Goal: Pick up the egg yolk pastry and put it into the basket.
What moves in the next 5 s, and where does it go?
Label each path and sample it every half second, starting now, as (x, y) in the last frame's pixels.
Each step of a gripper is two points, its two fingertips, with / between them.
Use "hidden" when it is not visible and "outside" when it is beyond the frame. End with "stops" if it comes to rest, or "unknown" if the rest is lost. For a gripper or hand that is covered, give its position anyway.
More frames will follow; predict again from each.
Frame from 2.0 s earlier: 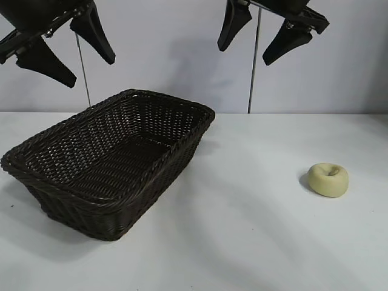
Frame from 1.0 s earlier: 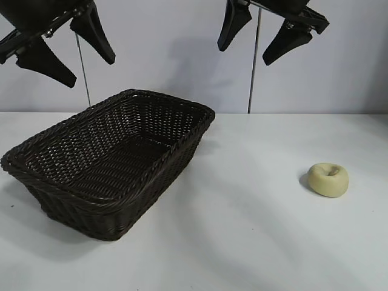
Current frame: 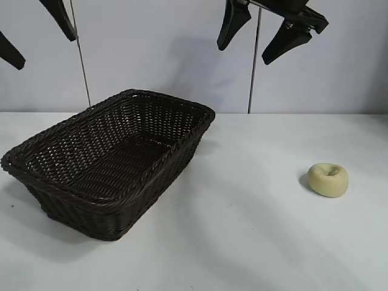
dark wicker basket: (110, 162) (110, 162) (110, 162) (110, 162) (110, 162) (110, 162) (117, 163) (132, 162) (142, 156) (151, 149) (160, 141)
robot's left gripper: (28, 95)/(67, 76) (12, 168)/(53, 143) (16, 203)/(54, 174) (28, 209)/(61, 177) (36, 224)/(68, 194) (45, 227)/(69, 204) (54, 220)/(60, 215) (58, 205)/(65, 200) (54, 183)/(61, 178) (62, 160)/(69, 157) (83, 151)/(89, 149)

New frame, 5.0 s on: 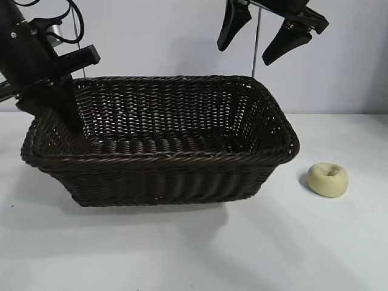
dark wicker basket: (161, 141) (164, 154) (167, 167) (168, 170) stops
robot's left gripper: (84, 153)/(90, 151) (92, 172)/(97, 170) (96, 171)/(103, 169) (85, 167)/(113, 158) (68, 114)/(98, 103) (80, 87)/(109, 68) (101, 99)/(128, 77) (104, 97)/(130, 75) stops
robot's right gripper: (225, 58)/(254, 68) (226, 58)/(254, 68) (226, 58)/(254, 68) (226, 58)/(254, 68) (226, 58)/(254, 68) (226, 58)/(255, 68) (226, 58)/(255, 68) (226, 60)/(255, 70) (262, 76)/(293, 81) (330, 99)/(364, 104) (331, 146)/(366, 151)

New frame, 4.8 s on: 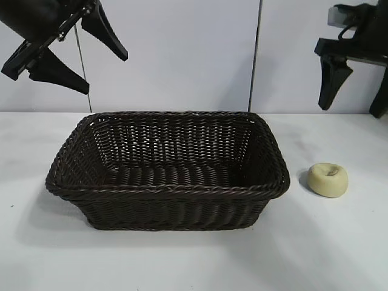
pale yellow egg yolk pastry: (328, 180) (328, 180) (328, 180) (328, 178) (328, 136) (322, 85) (275, 87) (207, 113) (197, 154) (196, 181) (196, 181)
robot's right gripper: (333, 141)/(369, 147) (318, 170)/(351, 177) (318, 181)/(336, 185) (327, 184)/(329, 184) (322, 106)/(324, 107) (305, 75)/(306, 76) (223, 93)/(225, 94) (192, 144)/(194, 144) (179, 146)/(206, 149) (178, 112)/(206, 116) (226, 78)/(251, 84)

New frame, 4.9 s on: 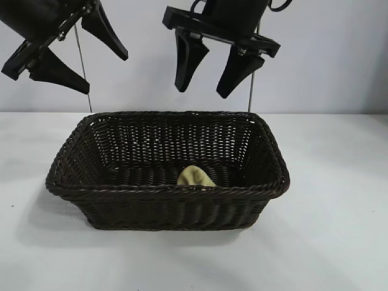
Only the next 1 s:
robot's right gripper: (211, 83)/(238, 88) (243, 74)/(269, 81) (243, 75)/(269, 81)

